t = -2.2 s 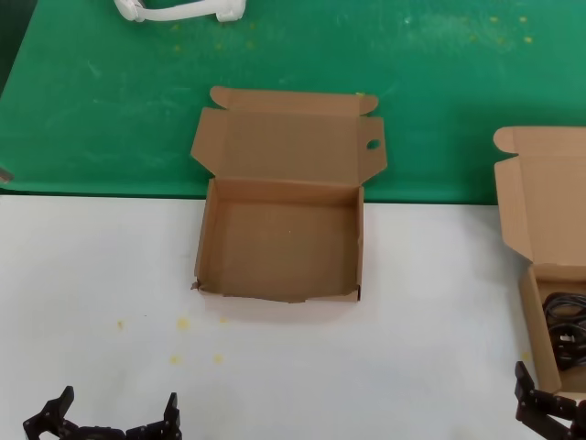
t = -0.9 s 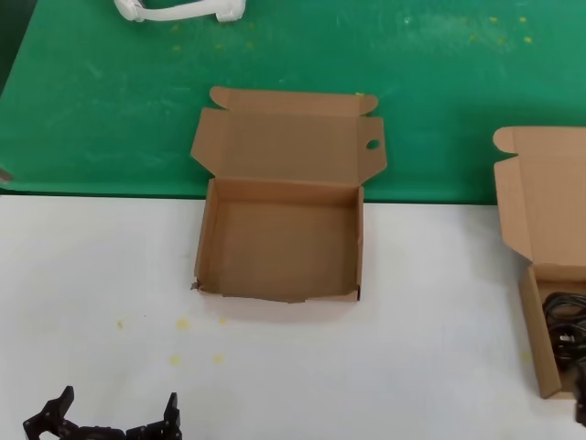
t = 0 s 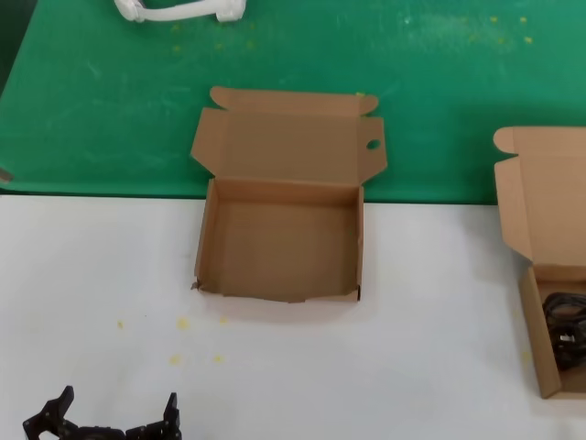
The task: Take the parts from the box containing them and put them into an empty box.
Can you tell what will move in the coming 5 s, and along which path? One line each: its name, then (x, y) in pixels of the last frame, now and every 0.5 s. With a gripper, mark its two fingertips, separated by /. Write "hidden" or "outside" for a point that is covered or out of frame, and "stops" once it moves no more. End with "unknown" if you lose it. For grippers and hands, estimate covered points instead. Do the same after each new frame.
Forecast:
coiled black power cable: (570, 343) (570, 343) (570, 343) (570, 343) (570, 343) (570, 343) (570, 343) (570, 343) (570, 344) (569, 341) (566, 319)

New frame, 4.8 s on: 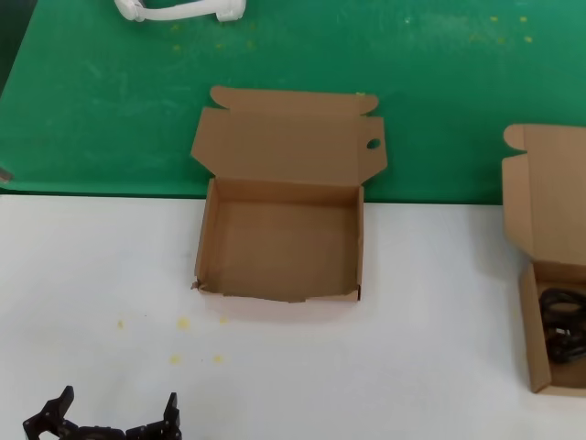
coiled black power cable: (568, 334) (563, 297) (497, 262) (346, 233) (288, 250) (279, 257) (283, 260) (287, 264) stops
right gripper: outside outside (501, 266)/(503, 255) (348, 236)/(351, 225) (289, 255)/(292, 244) (292, 255)/(295, 225) (309, 251)/(314, 196) (327, 247)/(333, 168) (435, 225)/(472, 138) (472, 233)/(535, 146) (435, 251)/(505, 171)

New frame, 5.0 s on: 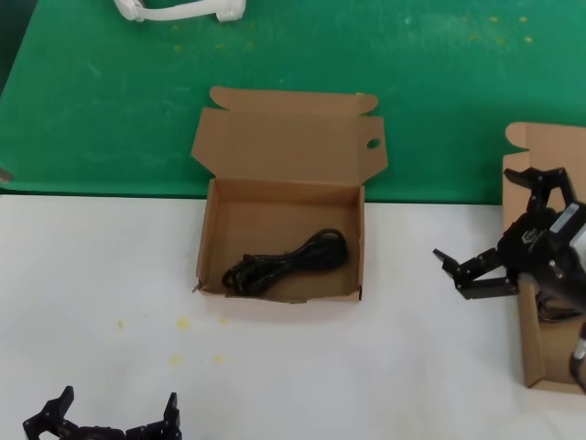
right gripper: (435, 251)/(505, 171) (442, 271)/(524, 208) (450, 291)/(543, 245) (472, 318)/(574, 288) (510, 353)/(584, 334) stops

